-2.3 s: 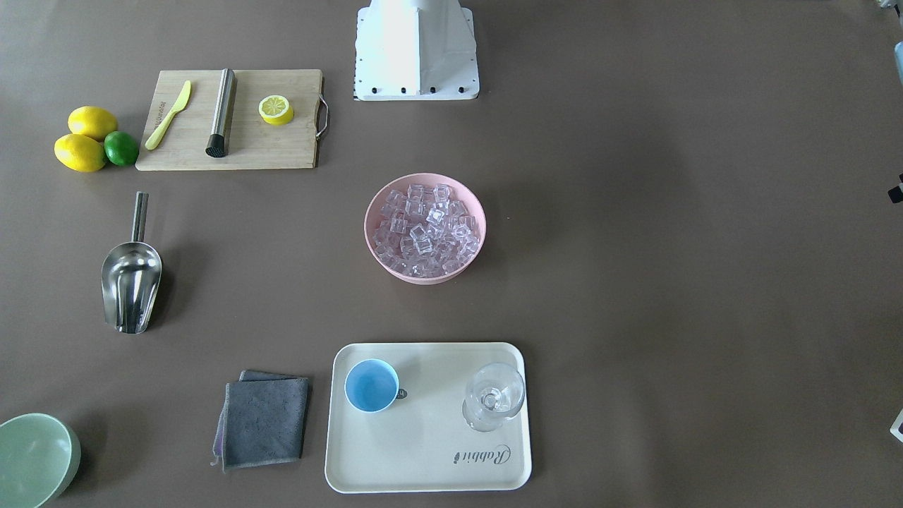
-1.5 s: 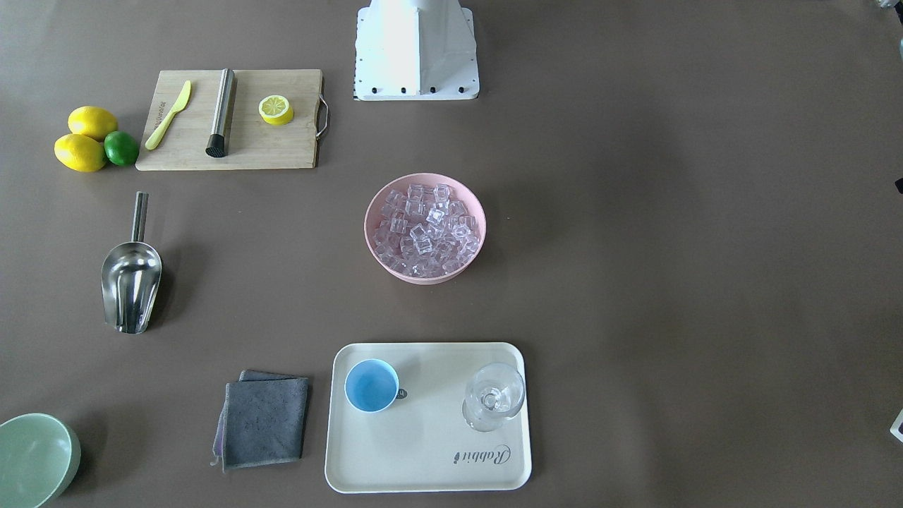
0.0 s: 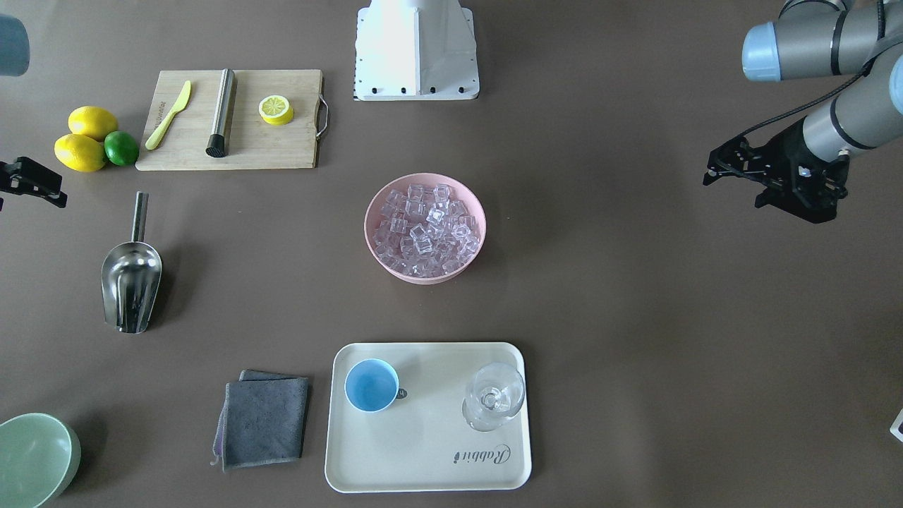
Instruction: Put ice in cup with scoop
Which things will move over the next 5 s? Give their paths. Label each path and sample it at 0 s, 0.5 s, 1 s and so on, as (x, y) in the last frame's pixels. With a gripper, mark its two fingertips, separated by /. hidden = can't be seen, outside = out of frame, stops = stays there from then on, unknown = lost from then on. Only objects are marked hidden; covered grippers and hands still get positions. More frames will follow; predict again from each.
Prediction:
metal scoop: (133, 275) (133, 275) (133, 275) (133, 275) (133, 275) (133, 275) (131, 275) (128, 275) (120, 268) (112, 261) (101, 260)
robot's left gripper: (760, 197)/(711, 178) (655, 189)/(617, 155) (612, 203)/(586, 162) (566, 211)/(548, 168) (516, 207)/(500, 168) (500, 214)/(483, 176) (493, 222)/(475, 185) (491, 225)/(472, 188) (497, 232)/(477, 194) (501, 240)/(480, 204) (501, 241)/(480, 205)
robot's right gripper: (60, 202)/(1, 207) (127, 209)/(71, 212) (155, 220)/(104, 221) (165, 214)/(122, 214) (160, 213)/(132, 212) (160, 212)/(136, 212) (160, 212)/(138, 211) (155, 211)/(143, 211) (154, 202)/(142, 203) (113, 199)/(99, 201) (77, 207)/(62, 213)

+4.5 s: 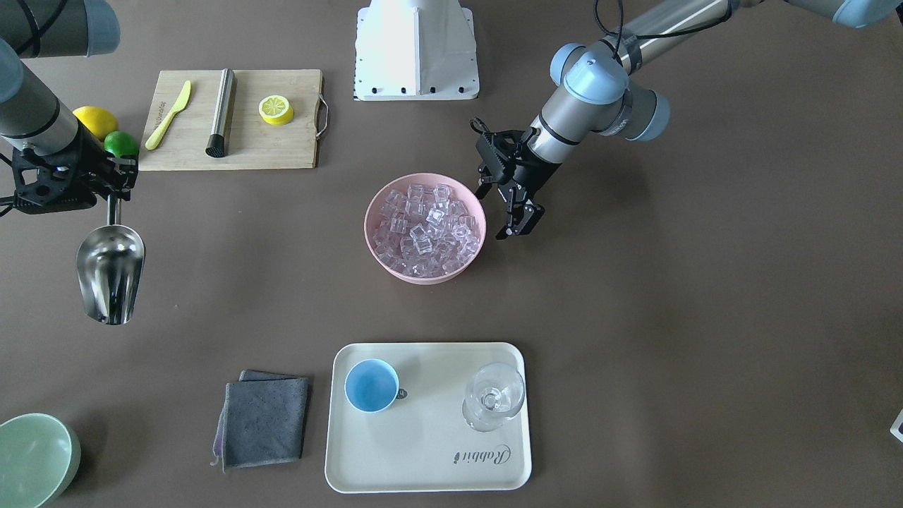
metal scoop: (111, 261) (100, 260) (89, 259) (108, 248) (186, 217) (264, 187) (301, 173) (335, 160) (347, 160) (354, 162) (354, 158)
robot's left gripper: (501, 240)/(480, 204) (501, 241)/(480, 205) (502, 241)/(480, 205) (502, 240)/(481, 204) (503, 240)/(482, 204) (504, 233)/(483, 197) (509, 226)/(488, 190) (511, 223)/(491, 187) (525, 221)/(505, 186) stops
robot's right gripper: (110, 199)/(96, 202) (76, 207)/(61, 213) (39, 194)/(24, 202) (9, 179)/outside (83, 178)/(72, 189) (199, 140)/(192, 152) (265, 108)/(259, 120) (268, 113)/(261, 125) (271, 123)/(265, 134) (285, 114)/(281, 126) (285, 108)/(282, 120)

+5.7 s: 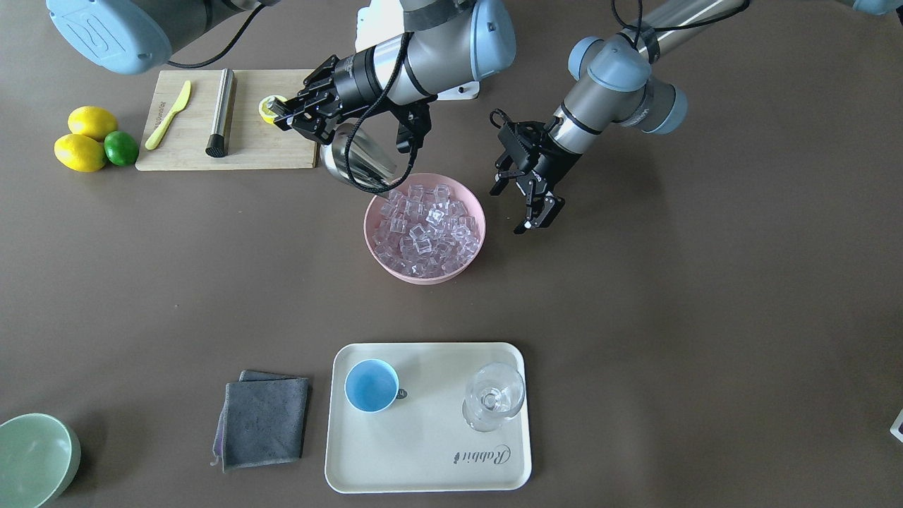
metal scoop: (354, 152) (353, 155) (355, 162) (360, 175) (366, 186) (372, 197) (378, 207) (383, 211) (389, 216) stops
robot's right gripper: (282, 113)/(279, 124) (286, 124)/(283, 136) (293, 137)/(290, 149) (294, 141)/(291, 153) (306, 151)/(303, 162) (310, 165)/(307, 176) (306, 172)/(302, 183) (317, 176)/(314, 187) (315, 185)/(312, 196) (313, 184)/(311, 194) (318, 191)/(315, 201)

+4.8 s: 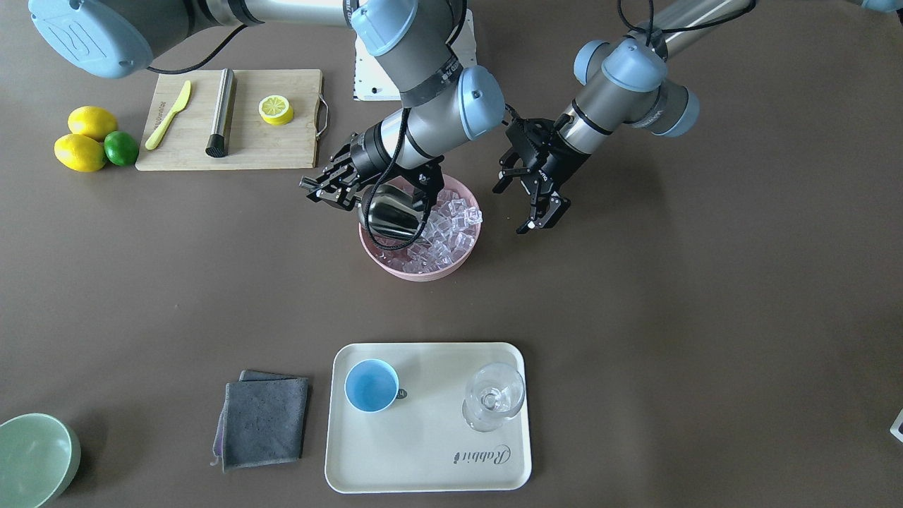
robot's right gripper: (316, 188)/(314, 198) (319, 194)/(316, 204) (321, 193)/(318, 203) (326, 193)/(323, 203) (318, 194)/(315, 204) (322, 189)/(319, 199) (328, 189)/(326, 200) (330, 189)/(328, 199) (331, 192)/(329, 202) (327, 201)/(325, 211) (327, 206)/(323, 216)

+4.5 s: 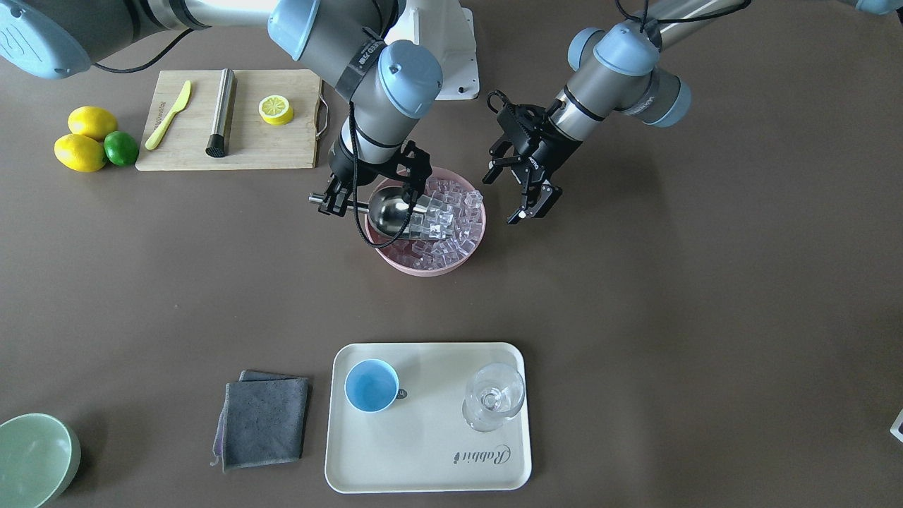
metal scoop: (399, 213) (400, 219) (400, 225) (397, 229) (387, 231) (376, 232) (360, 247) (341, 267) (339, 293) (347, 317) (341, 312)
portion of clear ice cubes: (436, 219) (436, 226) (436, 233) (430, 238) (412, 241) (394, 244) (374, 259) (352, 280) (348, 305) (354, 329) (347, 330)
robot's left gripper: (510, 223)/(487, 186) (510, 223)/(487, 185) (509, 222)/(487, 185) (509, 219)/(486, 182) (519, 209)/(496, 172) (523, 206)/(499, 170) (518, 203)/(496, 166) (528, 205)/(505, 169) (562, 201)/(534, 164) (609, 195)/(576, 158) (694, 188)/(649, 160)
robot's right gripper: (327, 201)/(325, 212) (326, 206)/(323, 217) (324, 210)/(320, 221) (326, 204)/(321, 215) (315, 190)/(308, 201) (315, 193)/(306, 203) (309, 212)/(297, 220) (302, 218)/(290, 225) (319, 235)/(306, 241) (317, 230)/(304, 236) (298, 215)/(284, 221)

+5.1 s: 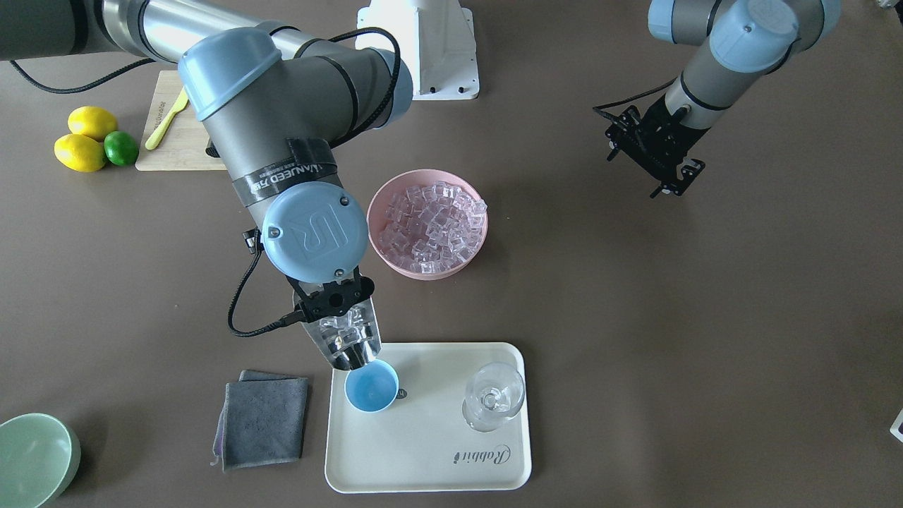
metal scoop: (340, 312) (322, 304) (316, 305) (314, 306) (317, 307) (319, 307) stops
portion of clear ice cubes: (346, 330) (339, 330) (335, 334) (334, 339) (340, 344) (346, 350) (351, 353) (355, 355) (363, 369) (372, 383) (376, 389)
robot's left gripper: (706, 187)/(660, 160) (817, 161)/(763, 149) (895, 138)/(840, 140) outside/(898, 137) outside outside outside stops
robot's right gripper: (294, 214)/(280, 220) (273, 215)/(259, 223) (264, 218)/(251, 226) (263, 219)/(250, 228) (274, 218)/(261, 226) (271, 219)/(258, 228) (269, 218)/(256, 226) (272, 228)/(260, 236) (274, 223)/(261, 231) (270, 224)/(257, 233) (264, 234)/(251, 243)

